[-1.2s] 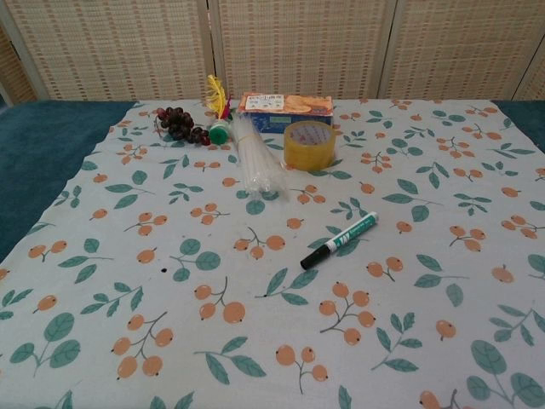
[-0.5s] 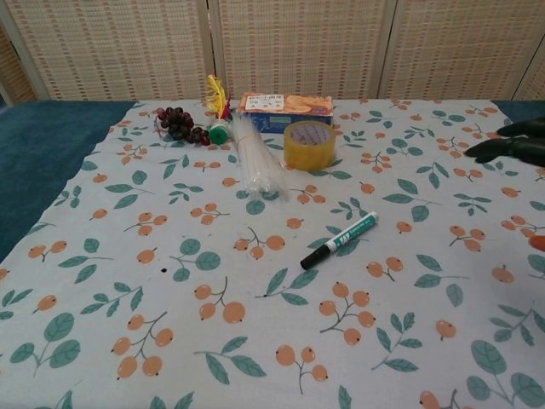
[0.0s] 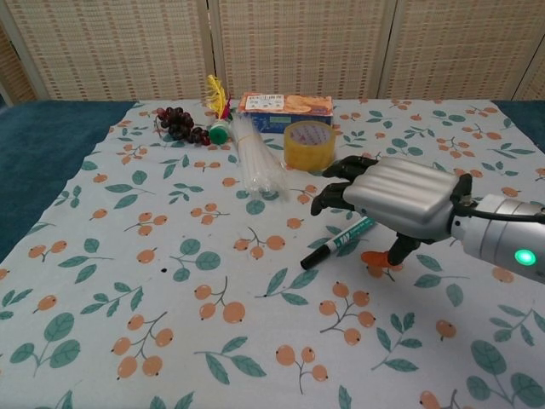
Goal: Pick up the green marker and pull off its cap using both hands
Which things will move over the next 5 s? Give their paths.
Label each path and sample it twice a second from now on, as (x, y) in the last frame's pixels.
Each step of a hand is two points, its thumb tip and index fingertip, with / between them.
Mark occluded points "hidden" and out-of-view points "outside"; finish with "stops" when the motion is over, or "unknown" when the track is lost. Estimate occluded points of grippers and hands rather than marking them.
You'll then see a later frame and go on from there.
green and white marker: (349, 233) (349, 233) (353, 237) (357, 242) (360, 238) (316, 220) (250, 192) (232, 164) (236, 159) (238, 160) (230, 159)
black marker cap: (315, 257) (315, 257) (318, 260) (319, 259) (318, 249) (274, 215) (211, 166) (199, 125) (202, 120) (203, 120) (195, 119)
left robot hand: outside outside outside outside outside outside (50, 98)/(84, 71) (106, 99)/(130, 80) (148, 110)/(166, 89) (169, 119)/(186, 97) (175, 123)/(190, 104)
right robot hand: (362, 256)/(313, 214) (356, 250)/(326, 224) (354, 249)/(340, 234) (355, 250)/(348, 238) (356, 246)/(351, 233) (312, 228)/(309, 213) (245, 199)/(247, 183) (225, 170)/(230, 155) (227, 163)/(233, 149) (229, 163)/(234, 149) (221, 162)/(227, 149)

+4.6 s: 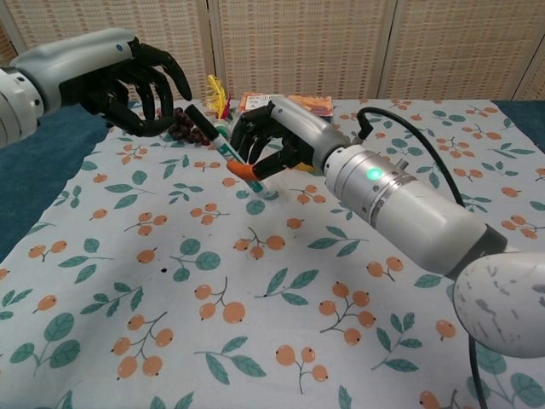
green and white marker: (238, 162) (228, 158) (220, 158) (217, 158) (216, 159) (215, 159) (214, 161) (217, 163) (243, 162) (298, 177) (339, 219)
black marker cap: (202, 123) (194, 118) (187, 118) (184, 117) (182, 117) (181, 117) (181, 113) (176, 103) (149, 98) (141, 188) (163, 224)
left robot hand: (172, 120)/(189, 99) (176, 123)/(190, 106) (182, 125)/(194, 109) (186, 127)/(197, 112) (189, 128)/(197, 116) (187, 130)/(192, 120) (186, 127)/(191, 117) (181, 117)/(186, 107) (154, 110)/(160, 103) (148, 201)/(154, 194) (159, 232)/(171, 219)
right robot hand: (228, 165)/(233, 152) (220, 162)/(225, 148) (213, 161)/(219, 148) (210, 161)/(216, 148) (208, 161)/(214, 149) (206, 162)/(212, 149) (206, 163)/(211, 150) (210, 165)/(215, 150) (239, 170)/(243, 154) (296, 185)/(294, 171) (338, 221)/(331, 203)

